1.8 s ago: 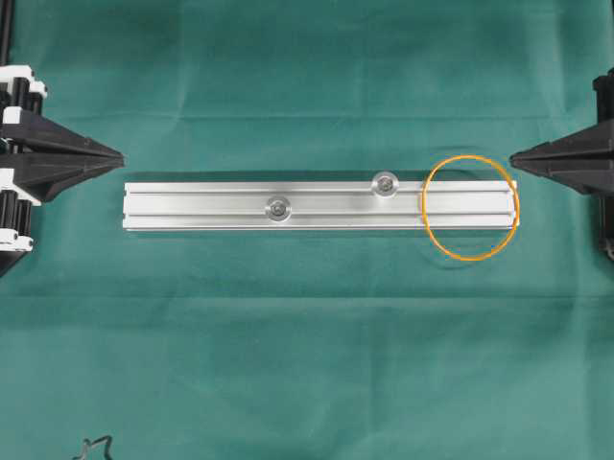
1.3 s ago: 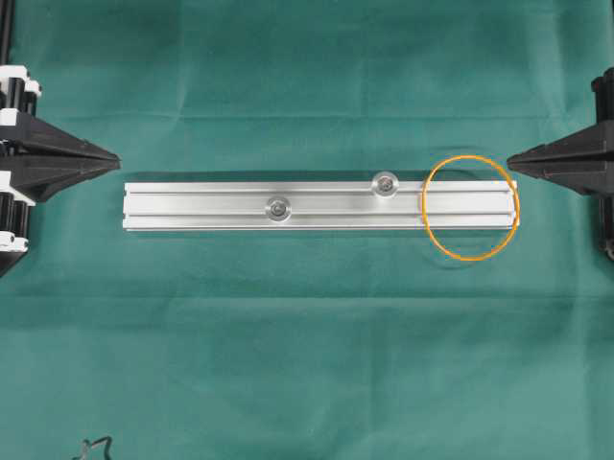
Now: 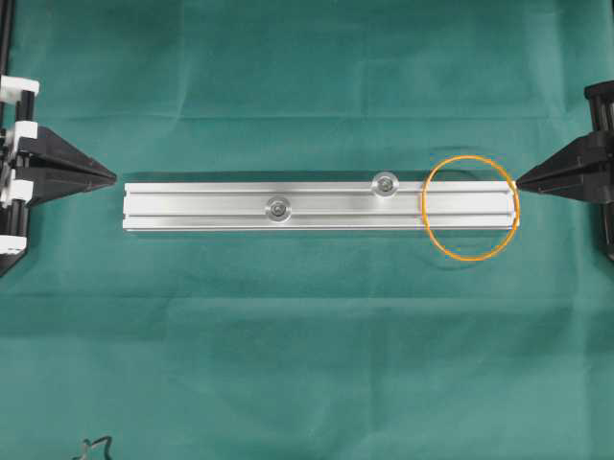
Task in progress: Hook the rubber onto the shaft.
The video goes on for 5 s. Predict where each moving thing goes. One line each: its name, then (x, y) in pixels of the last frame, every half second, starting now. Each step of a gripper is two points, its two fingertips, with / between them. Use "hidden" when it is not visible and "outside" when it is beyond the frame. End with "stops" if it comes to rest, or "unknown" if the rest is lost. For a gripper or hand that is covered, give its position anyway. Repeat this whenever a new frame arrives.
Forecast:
robot's right gripper: (520, 191)/(520, 189) (553, 196)/(553, 194) (583, 198)/(583, 196) (583, 200)/(584, 194) (581, 230)/(585, 159) (581, 230)/(586, 159) (547, 229)/(551, 158) (502, 230)/(507, 159) (497, 230)/(502, 159) (497, 231)/(502, 161) (483, 254)/(485, 187)

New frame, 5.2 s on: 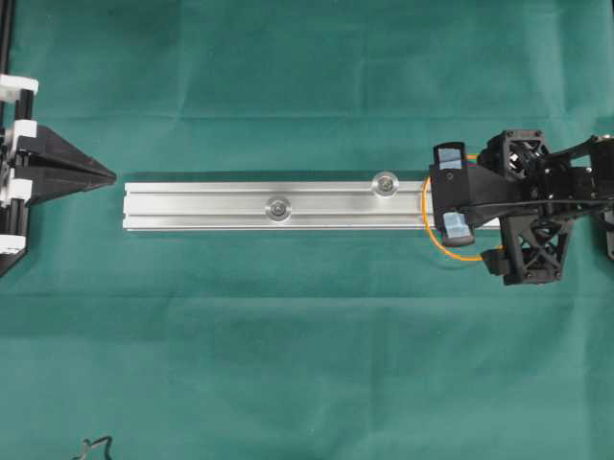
orange rubber ring: (470, 208) (470, 208) (470, 208) (470, 208) (470, 208) (470, 208) (468, 210) (462, 213) (463, 204) (467, 190) (468, 188)
robot's right gripper: (478, 261)/(479, 194) (471, 282)/(470, 218) (468, 294)/(467, 234) (465, 295)/(464, 236) (464, 292)/(463, 240) (466, 267)/(466, 263) (466, 267)/(466, 263) (466, 265)/(466, 261) (475, 249)/(475, 245) (487, 236)/(487, 231) (489, 235)/(488, 230)

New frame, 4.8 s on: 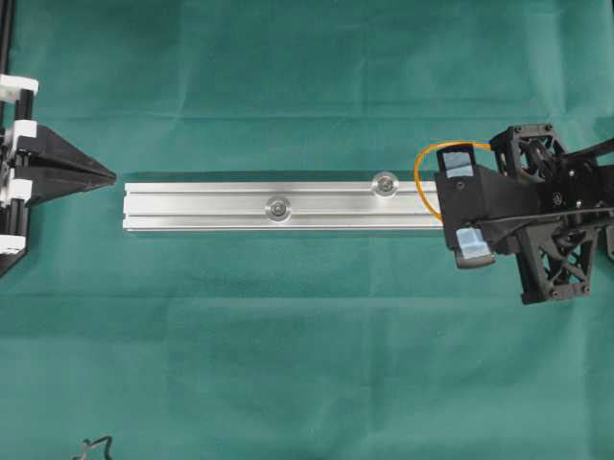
orange rubber ring: (468, 188) (468, 189) (456, 188) (404, 186) (382, 184) (378, 187) (379, 190) (380, 194) (378, 198) (376, 202) (376, 209)
robot's right gripper: (488, 235)/(488, 230) (489, 235)/(488, 230) (475, 235)/(475, 230) (421, 229)/(420, 224) (394, 226)/(394, 221) (394, 226)/(394, 221) (394, 226)/(394, 221) (397, 233)/(397, 228) (393, 238)/(393, 234) (389, 240)/(389, 235) (388, 240)/(388, 235)

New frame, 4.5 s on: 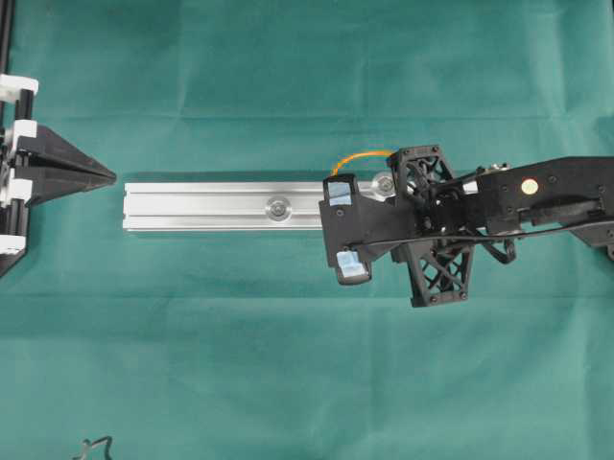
orange rubber ring: (376, 202) (376, 209) (377, 215) (377, 221) (384, 230) (389, 236) (389, 239) (385, 237) (380, 235) (374, 232) (366, 227)
robot's right gripper: (389, 240)/(389, 235) (388, 240)/(388, 235) (386, 248)/(386, 243) (388, 260)/(388, 255) (392, 281)/(392, 276) (397, 301)/(397, 296) (397, 306)/(397, 301) (376, 311)/(378, 307) (358, 309)/(361, 306) (358, 298)/(361, 295) (332, 285)/(336, 283)

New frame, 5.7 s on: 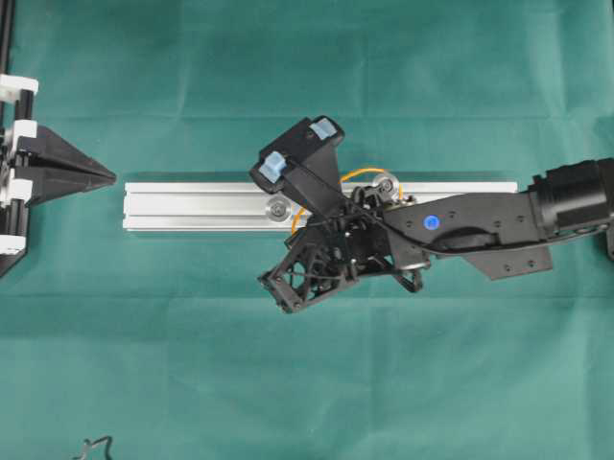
orange rubber ring: (345, 213) (338, 208) (331, 204) (328, 202) (325, 199) (324, 197) (323, 198) (323, 199) (323, 199) (325, 203) (327, 205)
robot's right gripper: (292, 255)/(296, 253) (271, 243)/(274, 240) (261, 234)/(264, 231) (252, 230)/(256, 227) (247, 225)/(251, 223) (245, 219)/(248, 217) (244, 221)/(247, 219) (244, 222)/(248, 220) (243, 224)/(247, 222) (247, 234)/(251, 232) (266, 238)/(269, 236)

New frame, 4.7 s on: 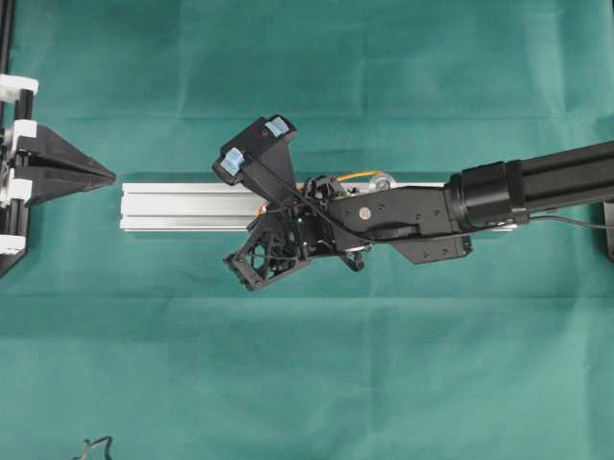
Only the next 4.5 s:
robot's right gripper: (253, 238)/(256, 236) (276, 237)/(279, 235) (289, 236)/(292, 234) (292, 235)/(296, 233) (287, 238)/(301, 229) (272, 249)/(319, 217) (274, 247)/(321, 212) (280, 235)/(328, 196) (290, 226)/(339, 186) (308, 229)/(347, 175)

